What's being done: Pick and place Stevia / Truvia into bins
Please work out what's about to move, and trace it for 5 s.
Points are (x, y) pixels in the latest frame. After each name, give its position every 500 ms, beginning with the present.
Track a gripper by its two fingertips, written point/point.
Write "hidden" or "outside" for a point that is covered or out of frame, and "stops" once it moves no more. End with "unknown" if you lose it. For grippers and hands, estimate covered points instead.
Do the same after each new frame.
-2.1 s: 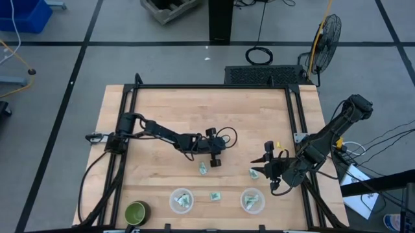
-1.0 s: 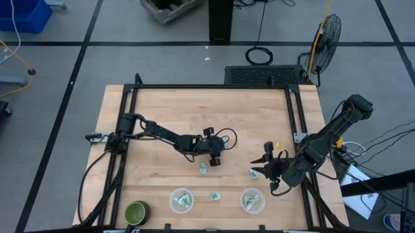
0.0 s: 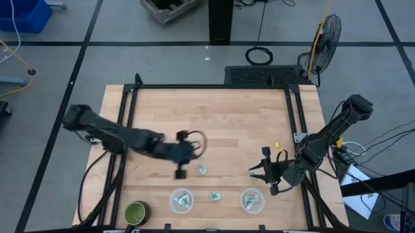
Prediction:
green sweetener packet: (195, 146) (188, 181) (185, 197) (185, 197) hidden hidden (185, 198) stops
robot's left gripper: (199, 156)/(199, 156) (177, 192)/(177, 192) (178, 193)/(178, 194) (186, 192)/(186, 193) (195, 183)/(195, 184) (197, 177)/(198, 179) stops
robot's right gripper: (250, 175)/(249, 170) (250, 175)/(249, 170) (248, 172)/(247, 167) (244, 163)/(244, 158) (254, 171)/(254, 166) (258, 179)/(255, 171) (257, 179)/(254, 172) (254, 180)/(252, 173) (252, 177)/(251, 177) (254, 176)/(254, 174) (255, 179)/(253, 172)

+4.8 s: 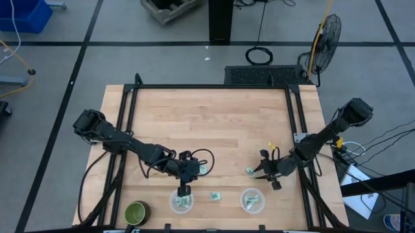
green sweetener packet: (250, 172) (249, 171) (248, 171) (248, 170) (248, 170) (249, 170) (247, 173) (251, 192) (250, 198) stops
robot's right gripper: (255, 178)/(253, 172) (254, 178)/(252, 173) (251, 175)/(251, 175) (250, 176)/(250, 176) (250, 179)/(248, 173) (247, 177)/(246, 172) (245, 176)/(245, 175) (254, 197)/(254, 197) (252, 201)/(252, 201) (252, 205)/(250, 200) (248, 196)/(245, 190)

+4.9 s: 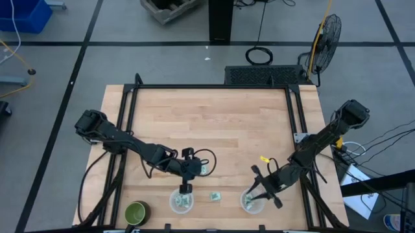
green sweetener packet: (203, 169) (203, 169) hidden hidden hidden (200, 163) (197, 161) (185, 200) hidden hidden hidden
robot's left gripper: (200, 173)/(200, 175) (201, 168)/(201, 169) (200, 157)/(201, 164) (201, 155)/(201, 161) (201, 154)/(201, 160) (199, 157)/(199, 161) (198, 161)/(198, 161) (182, 198)/(182, 198) (186, 191)/(186, 195) (189, 188)/(189, 192) (186, 193)/(186, 197)
robot's right gripper: (250, 200)/(247, 195) (244, 188)/(242, 182) (244, 187)/(241, 181) (244, 187)/(242, 181) (244, 187)/(242, 181) (244, 186)/(242, 181) (244, 186)/(242, 181) (244, 186)/(242, 181) (239, 182)/(237, 175) (225, 199)/(219, 192) (219, 198)/(211, 193)

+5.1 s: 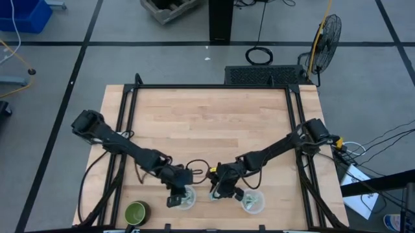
green sweetener packet: (215, 196) hidden hidden hidden hidden hidden hidden hidden hidden (251, 199) (254, 198)
robot's left gripper: (186, 193)/(185, 197) (187, 174)/(185, 179) (185, 174)/(184, 178) (185, 171)/(184, 176) (185, 171)/(184, 176) (186, 168)/(185, 173) (186, 168)/(185, 173) (186, 168)/(185, 173) (186, 168)/(185, 173) (187, 163)/(187, 168) (187, 164)/(187, 168)
robot's right gripper: (218, 198)/(211, 193) (210, 200)/(203, 194) (212, 197)/(206, 192) (212, 196)/(207, 192) (214, 195)/(208, 191) (213, 190)/(207, 185) (209, 181)/(209, 181) (209, 182)/(209, 182) (229, 181)/(229, 181) (250, 196)/(249, 194) (253, 194)/(250, 188)

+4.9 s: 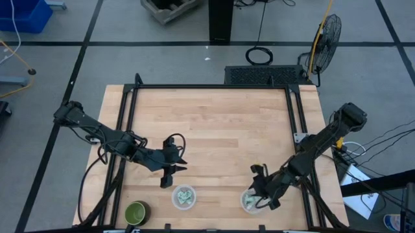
robot's left gripper: (187, 164)/(187, 168) (173, 148)/(173, 153) (149, 123)/(149, 127) (158, 134)/(158, 138) (146, 124)/(146, 128) (156, 132)/(155, 136) (161, 136)/(160, 139) (160, 134)/(159, 138) (161, 136)/(161, 140) stops
robot's right gripper: (251, 196)/(248, 190) (266, 178)/(264, 173) (281, 165)/(278, 160) (294, 138)/(292, 133) (295, 140)/(292, 135) (287, 147)/(284, 142) (277, 159)/(275, 154) (269, 152)/(267, 148) (262, 146)/(261, 141) stops

